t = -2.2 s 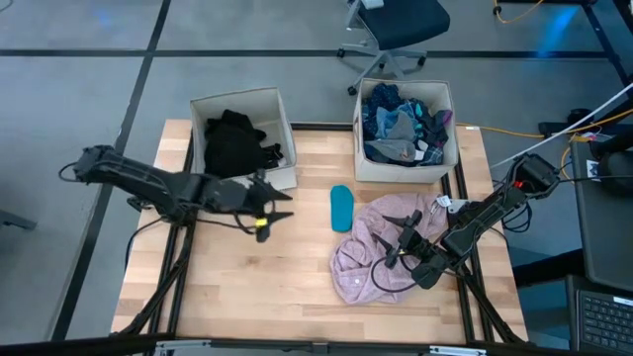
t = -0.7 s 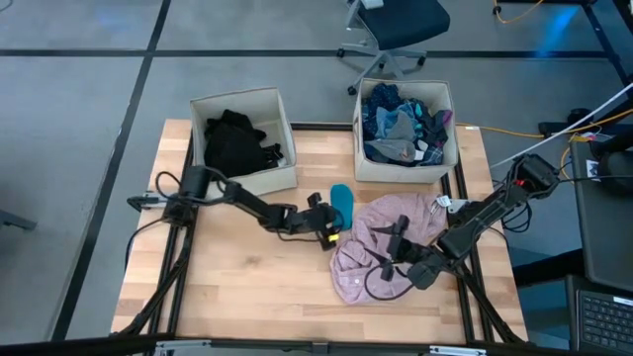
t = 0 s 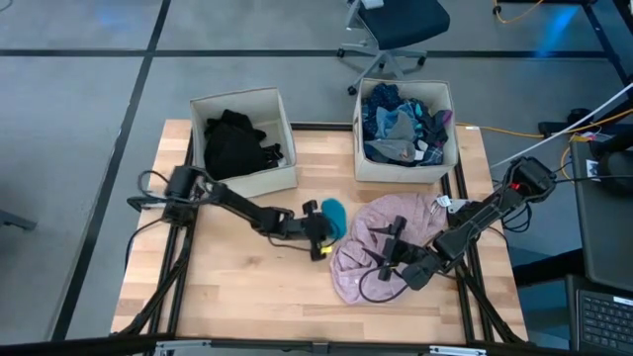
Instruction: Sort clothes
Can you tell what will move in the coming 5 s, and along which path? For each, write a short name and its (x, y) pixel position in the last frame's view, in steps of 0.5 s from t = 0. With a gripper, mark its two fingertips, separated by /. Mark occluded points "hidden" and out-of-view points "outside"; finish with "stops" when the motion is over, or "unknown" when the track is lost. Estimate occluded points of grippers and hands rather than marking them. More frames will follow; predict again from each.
teal sock: (333, 219) (337, 245) (342, 233) (348, 219) (361, 188) (387, 135) (398, 121) (400, 129) (402, 133) stops
robot's left gripper: (333, 229)/(333, 230) (331, 242)/(331, 243) (334, 243)/(334, 245) (323, 231)/(324, 244) (301, 224)/(302, 236) (293, 226)/(295, 237) stops
robot's right gripper: (363, 248)/(368, 230) (347, 253)/(348, 233) (338, 239)/(339, 235) (337, 230)/(337, 229) (363, 179)/(363, 178) (398, 122)/(399, 121) (411, 113)/(419, 107) (412, 122)/(431, 108) (413, 138)/(430, 127) (393, 208)/(399, 190) (386, 242)/(387, 222)

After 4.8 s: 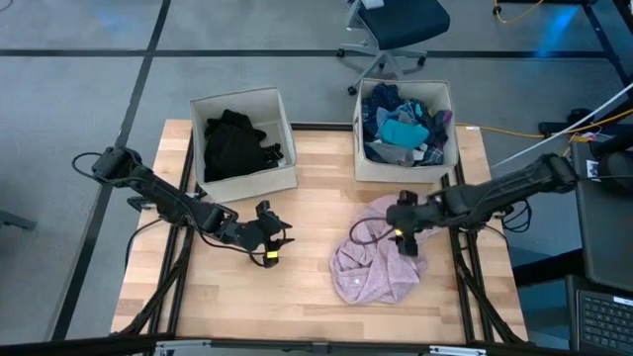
pink shirt: (384, 248) (379, 246) (375, 243) (372, 226) (380, 147) (393, 87) (402, 114) (402, 125) stops
robot's left gripper: (292, 228)/(294, 239) (292, 227)/(294, 238) (292, 227)/(294, 238) (292, 227)/(294, 238) (293, 227)/(295, 238) (294, 227)/(296, 239) (294, 227)/(296, 239) (294, 227)/(296, 239) (294, 227)/(296, 239) (290, 220)/(291, 232) (276, 222)/(276, 228)
robot's right gripper: (388, 238)/(390, 218) (383, 247)/(383, 228) (376, 240)/(376, 237) (370, 223)/(371, 221) (372, 162)/(373, 159) (421, 73)/(424, 70) (417, 101)/(419, 99) (410, 131)/(412, 130) (409, 126)/(424, 117) (386, 134)/(397, 118) (379, 176)/(379, 173)

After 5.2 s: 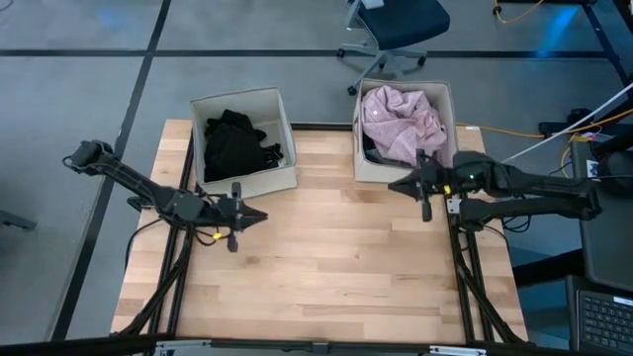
robot's left gripper: (269, 216)/(269, 218) (260, 212)/(260, 212) (256, 210)/(256, 210) (252, 206)/(252, 206) (246, 205)/(246, 206) stops
robot's right gripper: (388, 187)/(387, 186) (399, 202)/(399, 201) (398, 206)/(398, 206) (394, 209)/(394, 209) stops

